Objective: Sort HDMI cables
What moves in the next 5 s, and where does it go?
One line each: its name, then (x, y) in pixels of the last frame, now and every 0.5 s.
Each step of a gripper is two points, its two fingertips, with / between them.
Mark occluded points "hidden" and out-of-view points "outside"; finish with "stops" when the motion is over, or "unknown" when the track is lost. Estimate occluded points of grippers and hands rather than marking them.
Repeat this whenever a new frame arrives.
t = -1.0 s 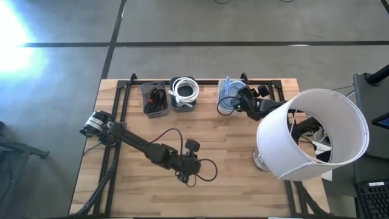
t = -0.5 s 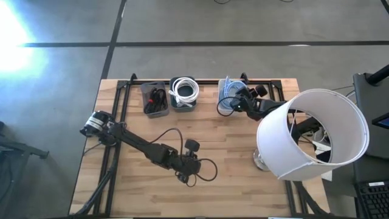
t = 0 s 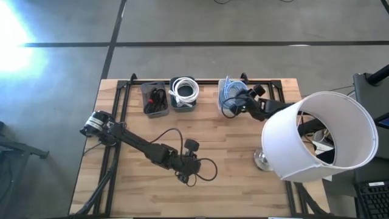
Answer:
robot's left gripper: (201, 160)/(200, 161) (200, 160)/(200, 161) (198, 154)/(198, 156) (177, 140)/(177, 142) (159, 132)/(159, 133) (151, 147)/(151, 148) (153, 135)/(153, 137) (156, 132)/(156, 133) stops
robot's right gripper: (238, 94)/(243, 90) (240, 99)/(244, 95) (242, 110)/(245, 106) (241, 117)/(243, 111) stops

